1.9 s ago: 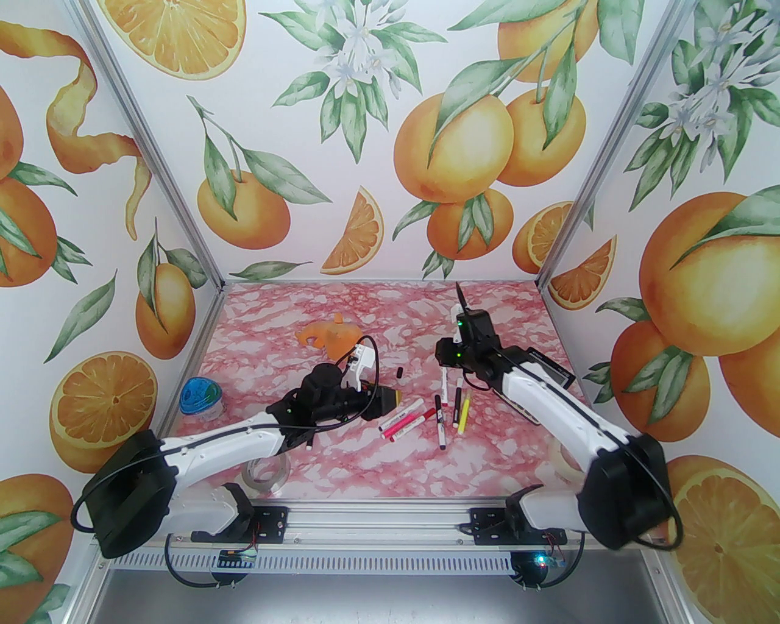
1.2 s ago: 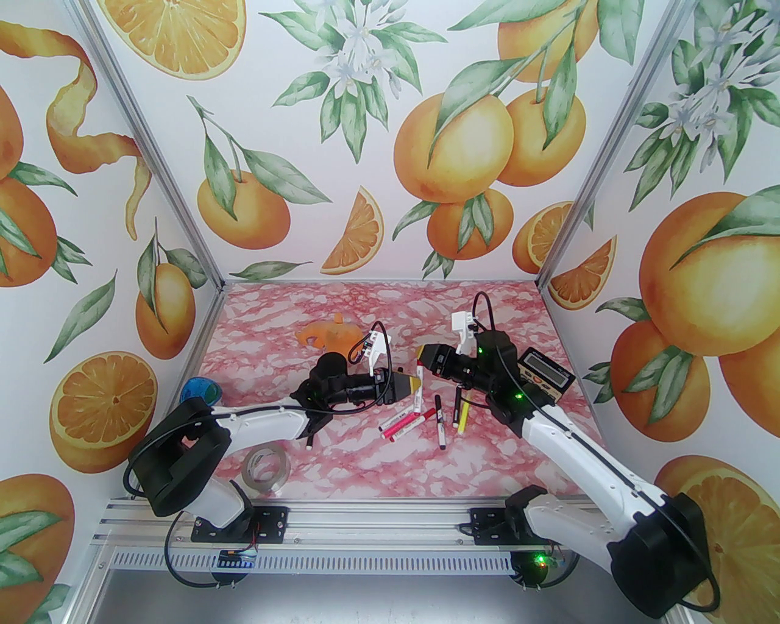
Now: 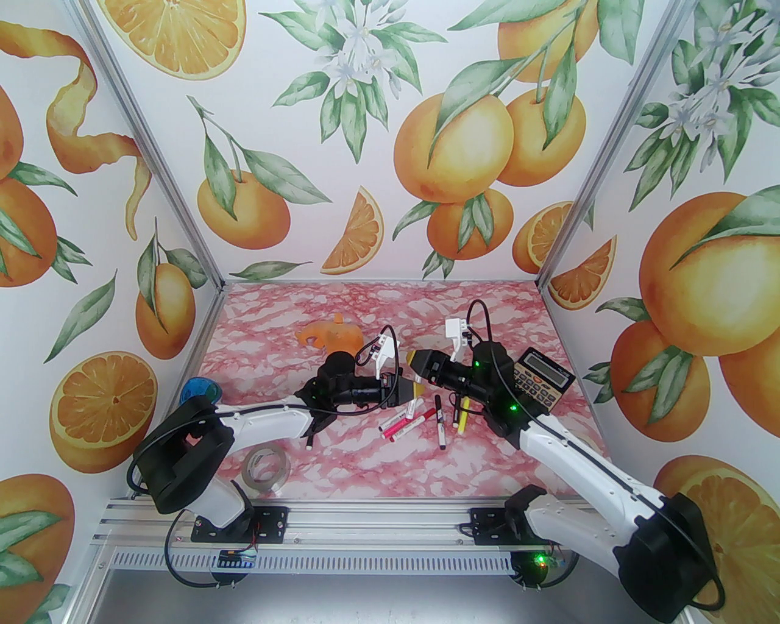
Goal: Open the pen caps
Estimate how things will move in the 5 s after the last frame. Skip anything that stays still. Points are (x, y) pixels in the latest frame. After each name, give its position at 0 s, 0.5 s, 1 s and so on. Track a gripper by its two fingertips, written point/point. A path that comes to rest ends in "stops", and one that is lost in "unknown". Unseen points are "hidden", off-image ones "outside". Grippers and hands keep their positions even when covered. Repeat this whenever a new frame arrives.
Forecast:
white marker with red tip: (413, 397) (413, 399) (418, 402) (425, 401) (430, 412) (422, 428) (399, 416) (376, 404) (362, 398) stops
red pen cap: (418, 371) (420, 374) (425, 376) (433, 375) (436, 372) hidden hidden hidden hidden hidden hidden
left gripper: (422, 386)/(422, 395) (423, 389)/(423, 397) (426, 393)/(426, 400) (434, 392)/(433, 399) (440, 406)/(438, 412) (431, 428)/(428, 433) (405, 418)/(402, 422) (380, 408)/(375, 411) (364, 402)/(359, 405) stops
right gripper: (409, 358)/(414, 367) (412, 361)/(416, 369) (416, 365)/(421, 371) (425, 365)/(429, 372) (436, 348)/(441, 354) (441, 332)/(446, 336) (429, 348)/(435, 351) (417, 363)/(424, 365) (408, 373)/(415, 374) (403, 372)/(410, 373) (401, 372)/(408, 373)

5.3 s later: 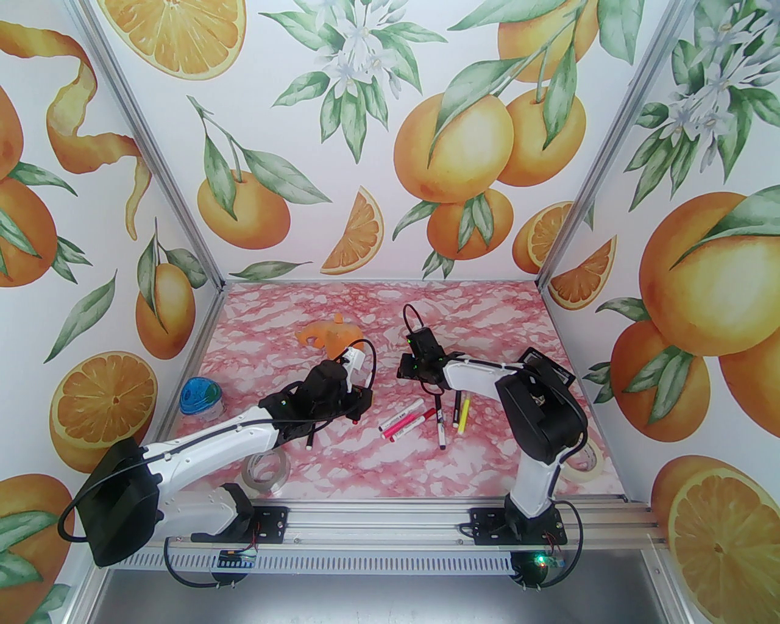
white marker with red tip: (362, 401) (362, 401) (362, 401) (362, 401) (360, 402) (351, 407) (337, 416) (331, 420) (328, 422) stops
left gripper: (364, 403)/(358, 405) (364, 403)/(358, 405) (364, 403)/(358, 405) (364, 403)/(358, 405) (363, 404)/(357, 405) (354, 409)/(347, 410) (341, 418)/(334, 418) (336, 421)/(328, 421) (338, 420)/(330, 421) (350, 414)/(341, 417) (361, 407)/(352, 412)
right gripper: (401, 372)/(408, 373) (401, 371)/(409, 372) (401, 371)/(411, 372) (401, 371)/(411, 372) (401, 369)/(411, 371) (400, 374)/(409, 377) (397, 390)/(405, 395) (394, 398)/(401, 404) (395, 399)/(402, 405) stops

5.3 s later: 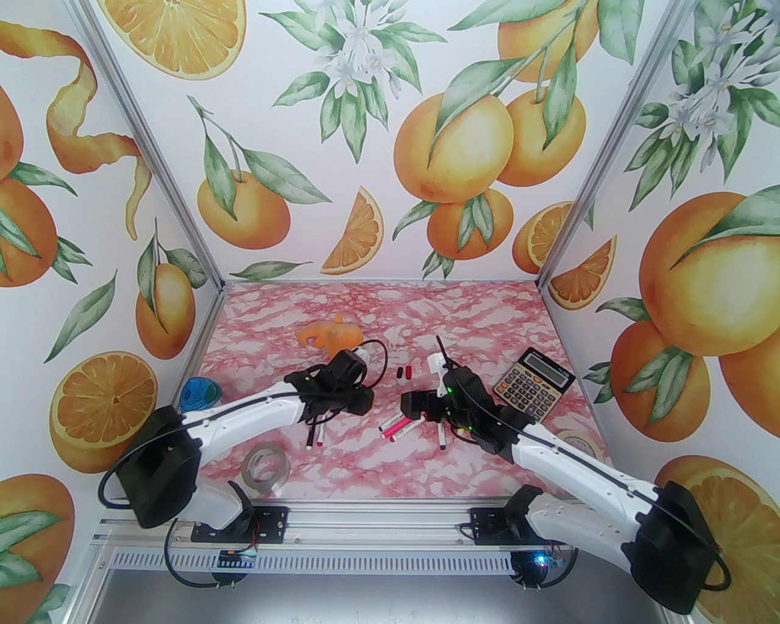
white marker with dark end: (399, 416) (399, 416) (399, 416) (398, 415) (393, 412) (389, 408) (387, 405) (389, 407) (391, 409) stops
white pen cap: hidden (417, 403) hidden (417, 403) hidden hidden (401, 389) stops
left gripper: (368, 403)/(358, 409) (405, 408)/(394, 409) (411, 415)/(400, 410) (405, 418)/(396, 410) (399, 415)/(392, 409) (394, 410)/(388, 405) (392, 405)/(386, 401) (395, 403)/(389, 399) (398, 403)/(392, 399) stops
right gripper: (401, 402)/(408, 408) (417, 405)/(424, 411) (422, 409)/(429, 415) (423, 410)/(430, 416) (422, 411)/(429, 417) (421, 409)/(428, 415) (419, 404)/(426, 410) (408, 388)/(414, 397) (402, 379)/(407, 388) stops

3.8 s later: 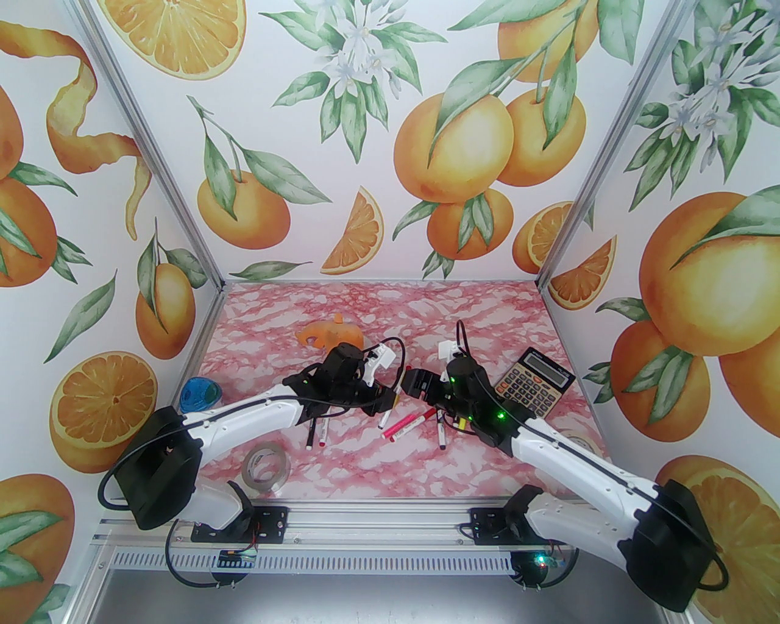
white marker with dark end: (390, 408) (392, 410) (393, 411) (395, 411) (396, 408) (398, 405) (399, 405) (400, 404) (407, 401) (415, 402) (423, 403)
white pen cap: (400, 390) (402, 391) (403, 392) (405, 392) (405, 388) (405, 385) (406, 385) (407, 384) (416, 380) hidden hidden
left gripper: (397, 402)/(391, 399) (400, 403)/(393, 399) (402, 404)/(395, 400) (404, 405)/(396, 402) (404, 408)/(397, 405) (405, 411)/(398, 409) (406, 413)/(399, 411) (407, 413)/(399, 410) (411, 409)/(403, 407) (417, 413)/(409, 410) (423, 416)/(416, 413)
right gripper: (402, 379)/(407, 389) (401, 378)/(406, 387) (400, 376)/(404, 386) (399, 375)/(404, 385) (400, 374)/(405, 382) (401, 373)/(406, 380) (402, 373)/(407, 379) (404, 372)/(409, 378) (412, 369)/(417, 375) (423, 362)/(428, 368) (434, 355)/(439, 361)

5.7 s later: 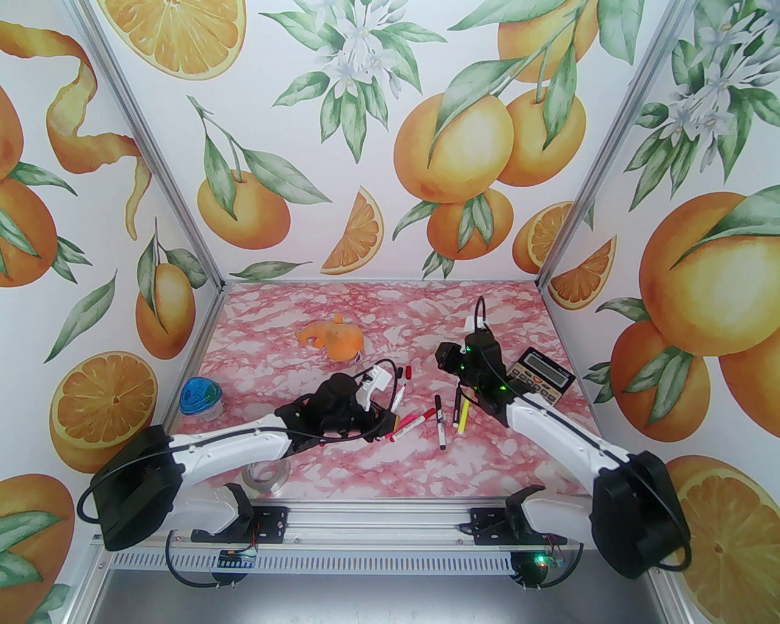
white marker with dark end: (396, 403) (380, 392) (378, 394) (379, 396) (380, 398) (380, 401) (374, 405) (352, 413) (341, 419) (336, 422) (335, 423)
left gripper: (399, 419)/(390, 416) (385, 408)/(376, 405) (384, 409)/(375, 407) (384, 412)/(376, 409) (385, 414)/(376, 411) (384, 416)/(376, 414) (378, 421)/(369, 419) (355, 428)/(347, 427) (344, 432)/(337, 430) stops
right gripper: (438, 356)/(444, 360) (417, 367)/(424, 370) (411, 368)/(418, 371) (411, 369)/(419, 371) (412, 370)/(419, 372) (411, 369)/(420, 371) (410, 369)/(420, 372) (405, 377)/(413, 381) (398, 392)/(405, 398) stops

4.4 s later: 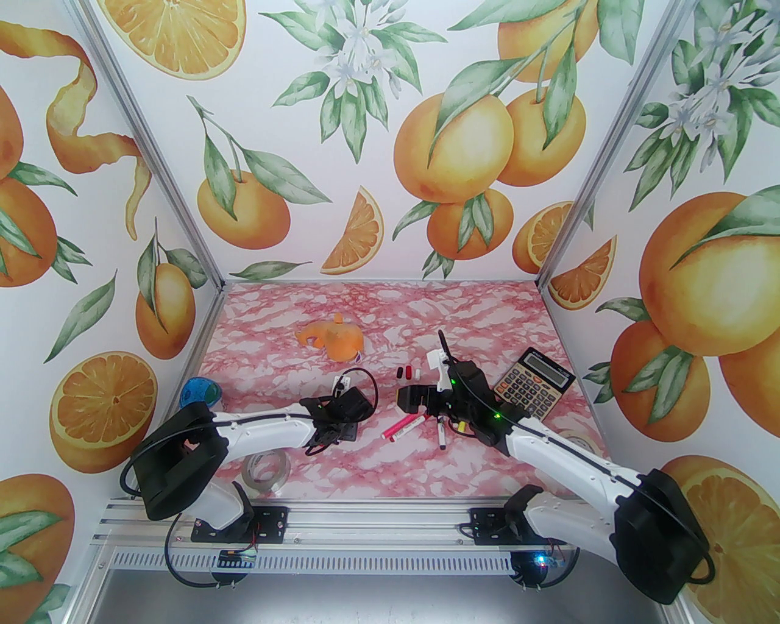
left gripper: (340, 433)/(333, 431) (340, 433)/(331, 432) (339, 434)/(330, 432) (342, 432)/(332, 432) (360, 424)/(349, 427) (390, 418)/(378, 423) (407, 421)/(396, 421) (408, 426)/(398, 419) (400, 424)/(393, 417) (395, 421)/(389, 415) (393, 419)/(387, 414)
right gripper: (399, 397)/(406, 403) (399, 398)/(406, 404) (399, 398)/(407, 404) (401, 398)/(408, 404) (405, 398)/(413, 404) (415, 401)/(422, 407) stops

